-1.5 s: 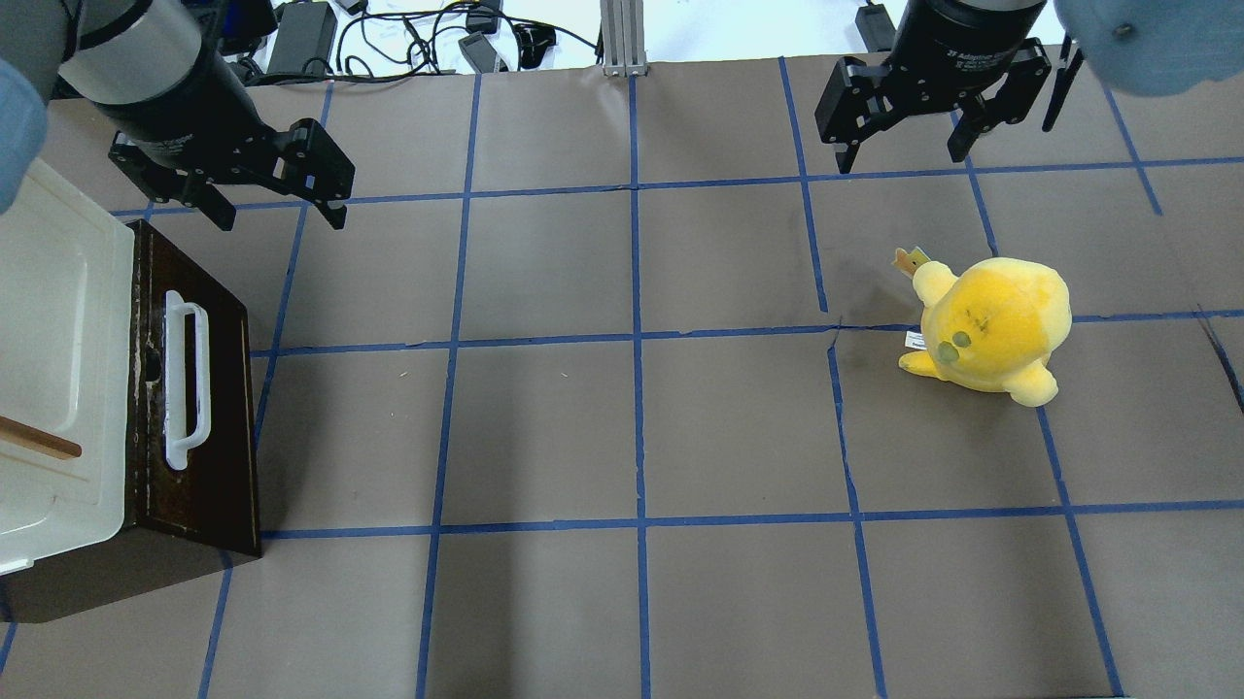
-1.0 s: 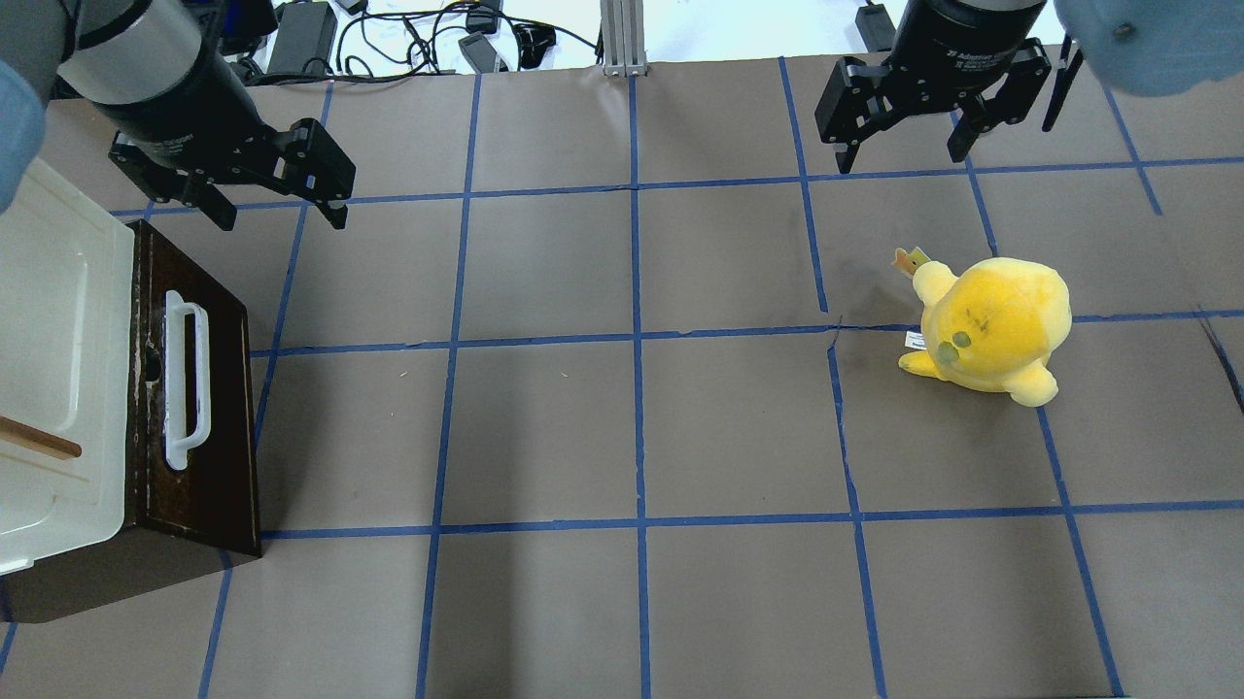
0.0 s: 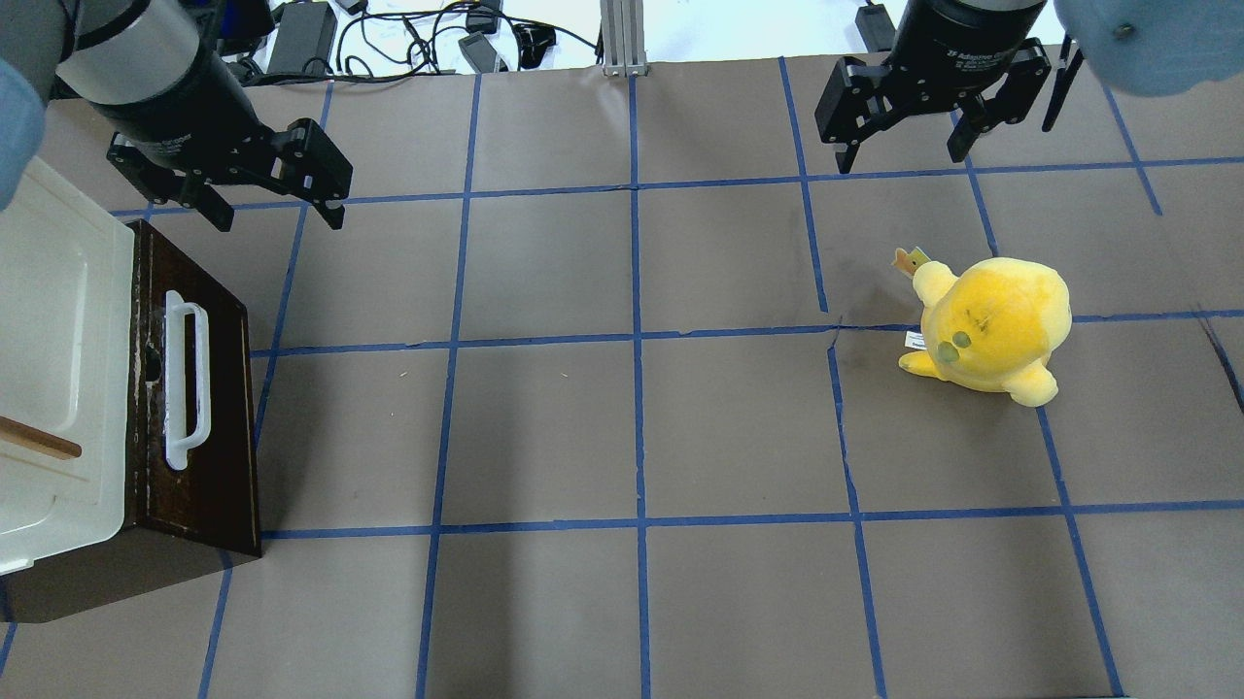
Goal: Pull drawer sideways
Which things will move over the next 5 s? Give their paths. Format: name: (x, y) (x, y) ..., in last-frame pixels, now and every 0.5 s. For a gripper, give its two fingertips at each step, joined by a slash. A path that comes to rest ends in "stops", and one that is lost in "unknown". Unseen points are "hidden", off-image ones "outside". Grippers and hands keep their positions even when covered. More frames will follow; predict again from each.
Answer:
robot's left gripper: (237, 224)/(338, 221) (234, 226)/(335, 222) (230, 235)/(331, 233) (228, 254)/(329, 252) (248, 279)/(343, 273) (245, 311)/(335, 310) (225, 326)/(309, 328) (212, 325)/(290, 328) (206, 324)/(275, 328) (194, 332)/(264, 335) (190, 343)/(259, 344)

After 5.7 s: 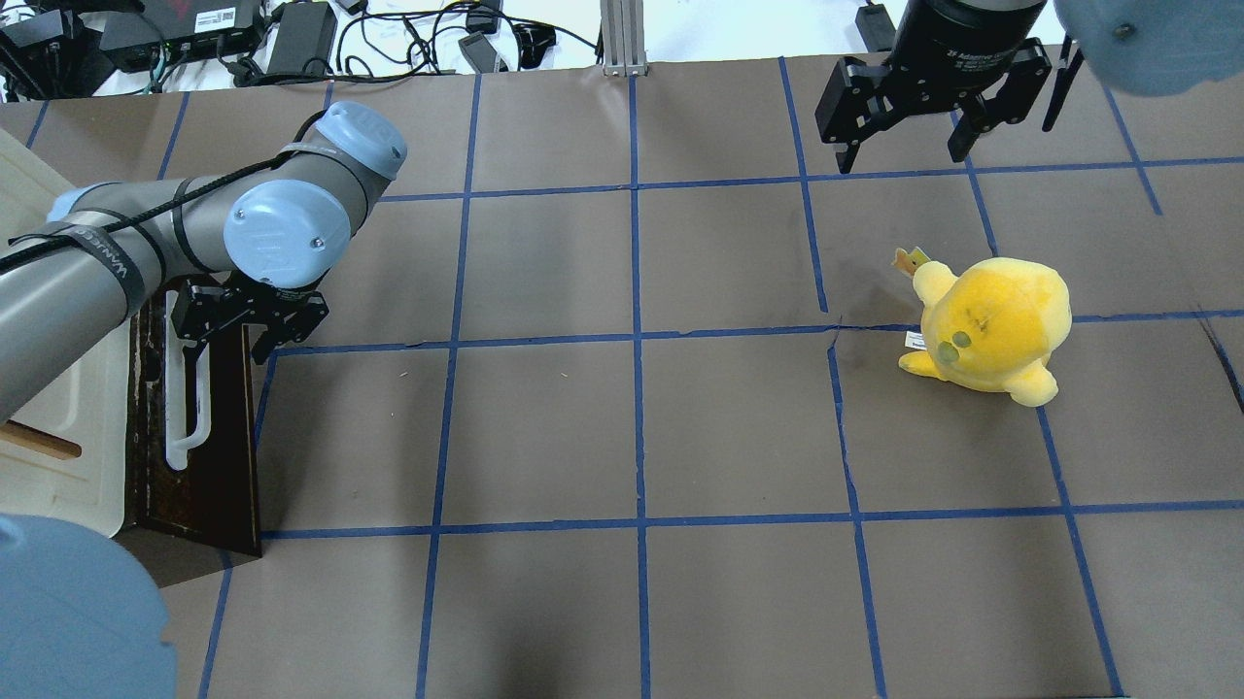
robot's left gripper: (191, 359)/(254, 359) (191, 363)/(253, 363) (191, 364)/(252, 363) (189, 367)/(246, 365) (192, 371)/(237, 371) (187, 373)/(234, 373) (184, 376)/(228, 375) (186, 376)/(223, 376) (187, 376)/(217, 376) stops

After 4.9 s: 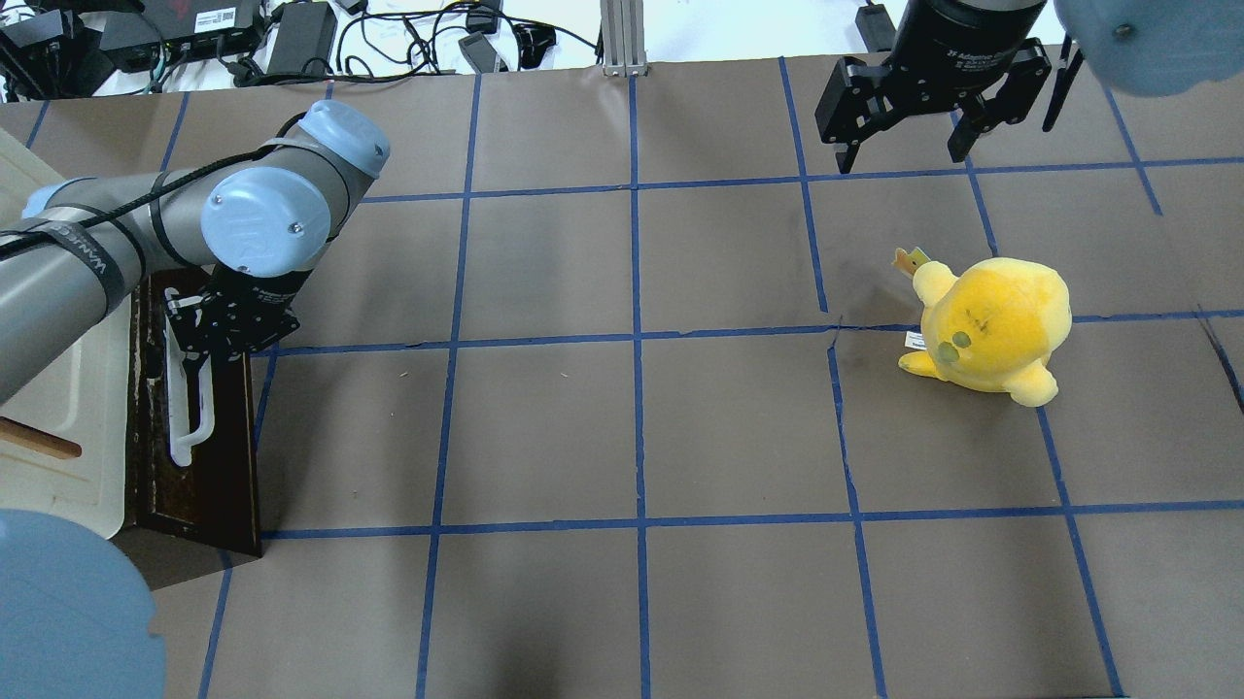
wooden drawer with white handle: (109, 398) (114, 398) (121, 397) (124, 394) (127, 392) (134, 392) (141, 392) (150, 388) (164, 385) (178, 381) (191, 378)
robot's left gripper: (191, 372)/(208, 372) (199, 373)/(215, 373) (211, 372)/(227, 372) (209, 367)/(225, 367) (212, 364)/(228, 363) (218, 365)/(234, 365) (228, 366)/(244, 366) (237, 360)/(253, 360) (255, 355)/(270, 355) (269, 350)/(284, 350) (282, 343)/(297, 343)

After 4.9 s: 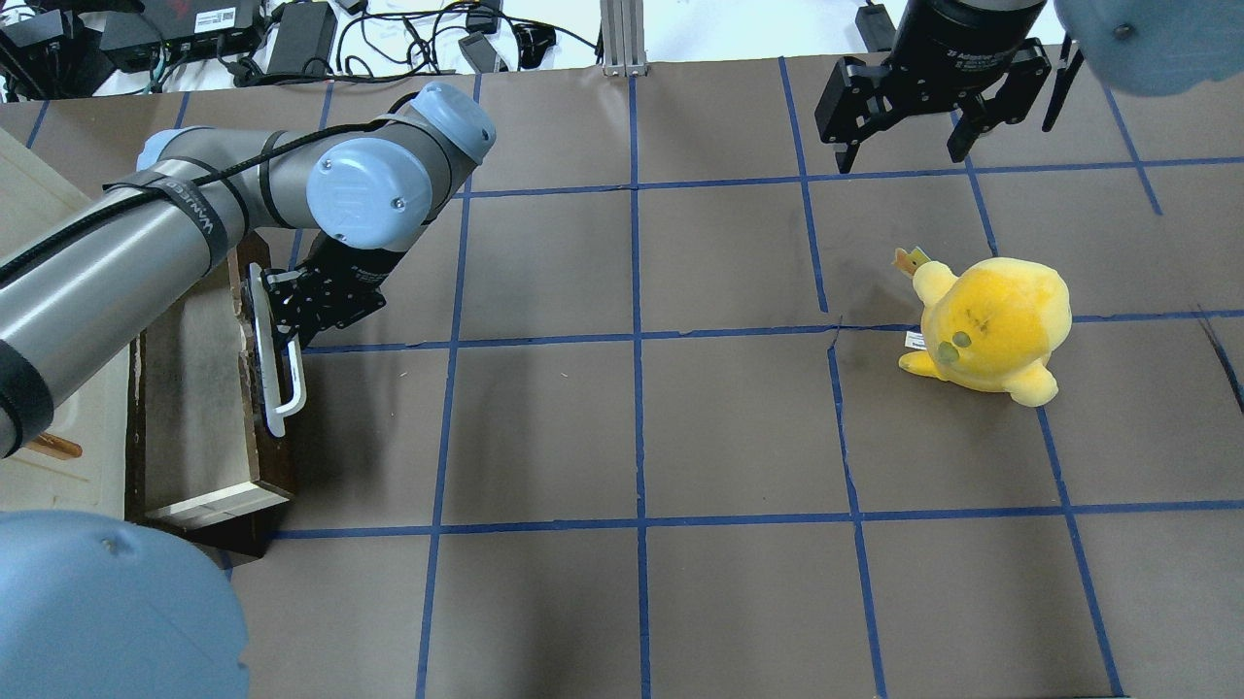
wooden drawer with white handle: (189, 379) (200, 376) (211, 374) (218, 373) (219, 373) (225, 371) (237, 369) stops
robot's left gripper: (279, 344)/(294, 345) (295, 340)/(309, 341) (304, 333)/(319, 333) (312, 330)/(327, 331) (313, 330)/(327, 331) (319, 328)/(333, 329) (333, 323)/(347, 324) (309, 310)/(373, 315) (318, 267)/(409, 271) (337, 192)/(437, 191) (272, 163)/(376, 152)

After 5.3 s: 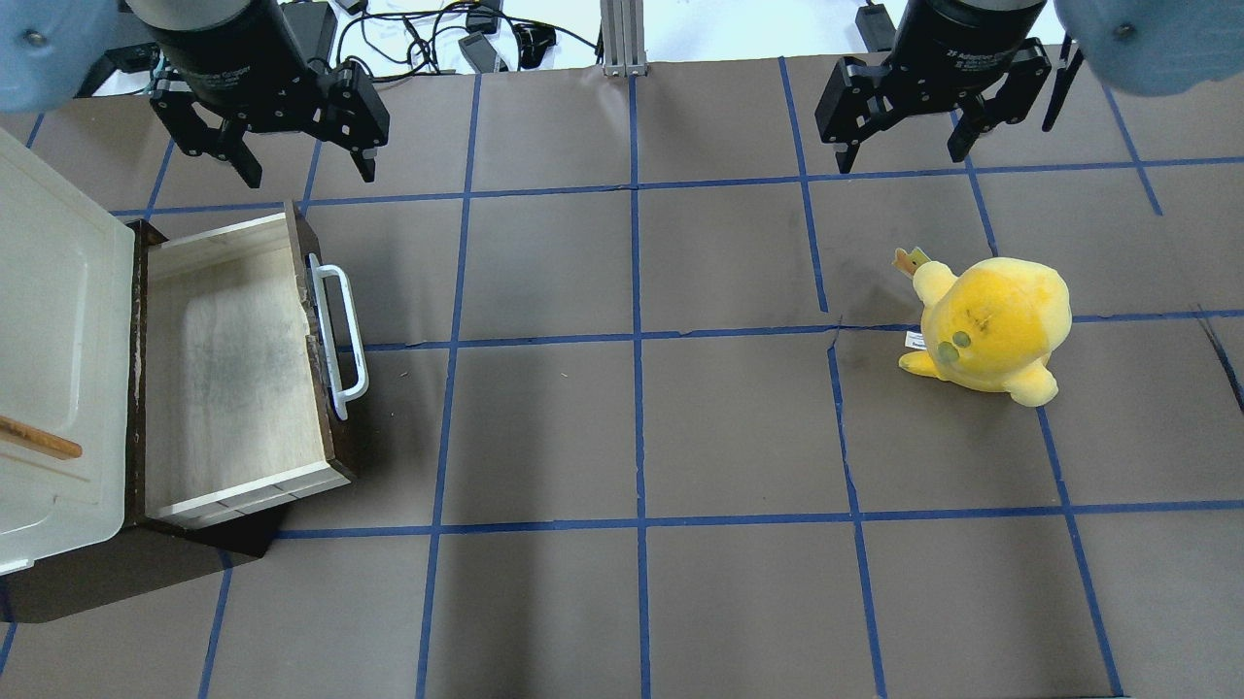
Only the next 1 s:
robot's left gripper: (264, 182)/(367, 175) (258, 207)/(360, 210) (251, 220)/(354, 220)

